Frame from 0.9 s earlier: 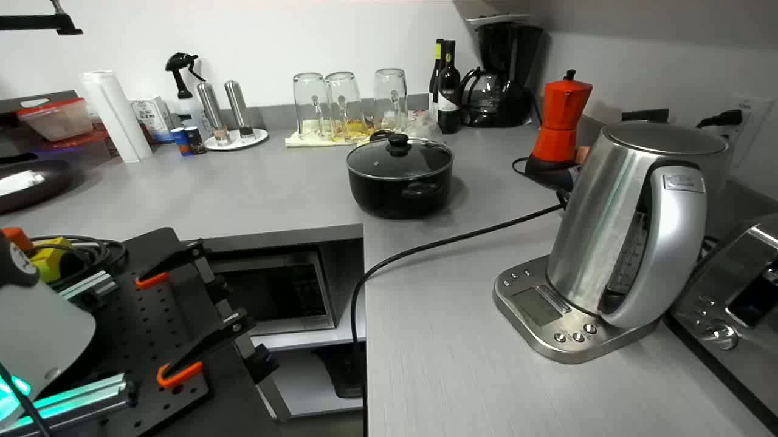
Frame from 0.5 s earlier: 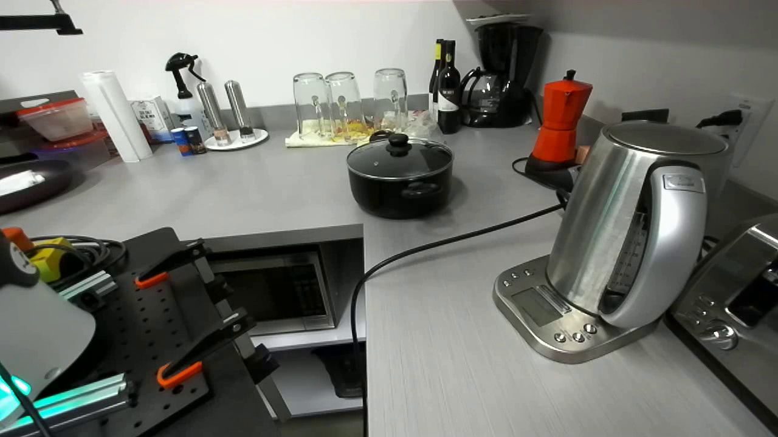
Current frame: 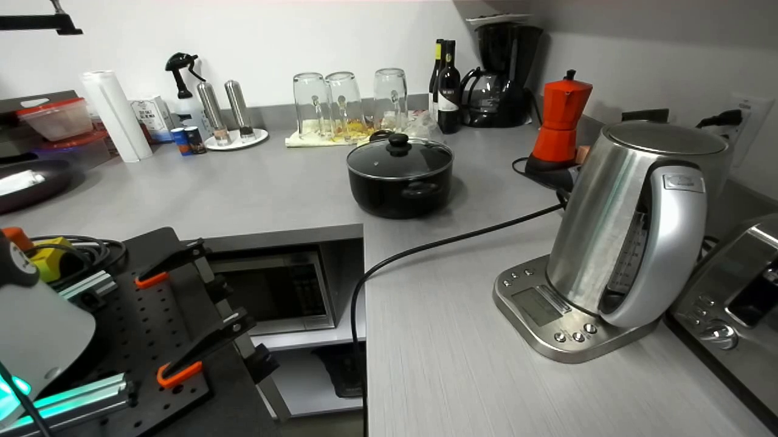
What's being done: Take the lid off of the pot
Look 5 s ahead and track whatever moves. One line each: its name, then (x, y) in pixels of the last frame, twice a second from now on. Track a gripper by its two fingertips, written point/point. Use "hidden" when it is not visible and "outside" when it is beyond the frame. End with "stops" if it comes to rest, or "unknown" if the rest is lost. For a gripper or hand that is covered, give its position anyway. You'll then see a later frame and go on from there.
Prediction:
glass pot lid with black knob: (400, 158) (400, 158) (400, 158) (400, 158) (400, 158) (400, 158) (400, 158) (400, 158) (404, 137) (411, 105) (403, 78)
gripper: outside outside (392, 28)/(351, 32) (401, 56)/(362, 59) (402, 92)/(366, 91) (404, 119)/(370, 116) (410, 138)/(377, 133) (415, 143)/(385, 138) (408, 143)/(391, 141) (422, 115)/(403, 114) (414, 45)/(393, 50)

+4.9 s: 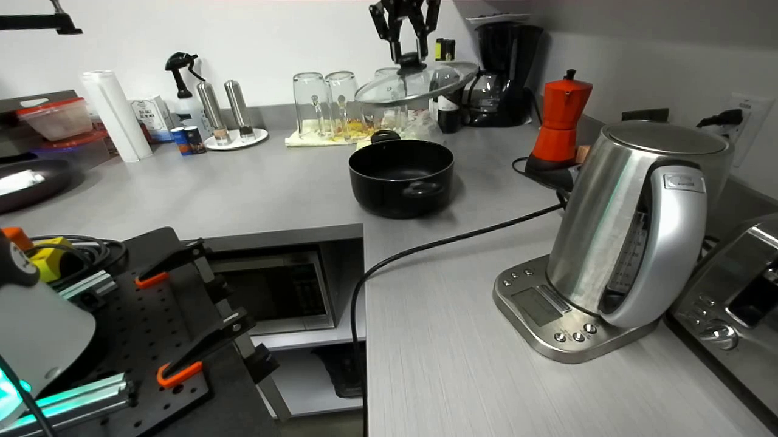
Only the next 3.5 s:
glass pot lid with black knob: (416, 81) (369, 67) (322, 53) (282, 73) (266, 120) (268, 151) (273, 158) (277, 166)
gripper: (422, 61)/(401, 64) (376, 19)/(355, 27) (320, 20)/(302, 28) (283, 47)/(266, 55) (268, 103)/(251, 108) (273, 143)/(257, 148) (277, 155)/(262, 160) (282, 153)/(267, 158)

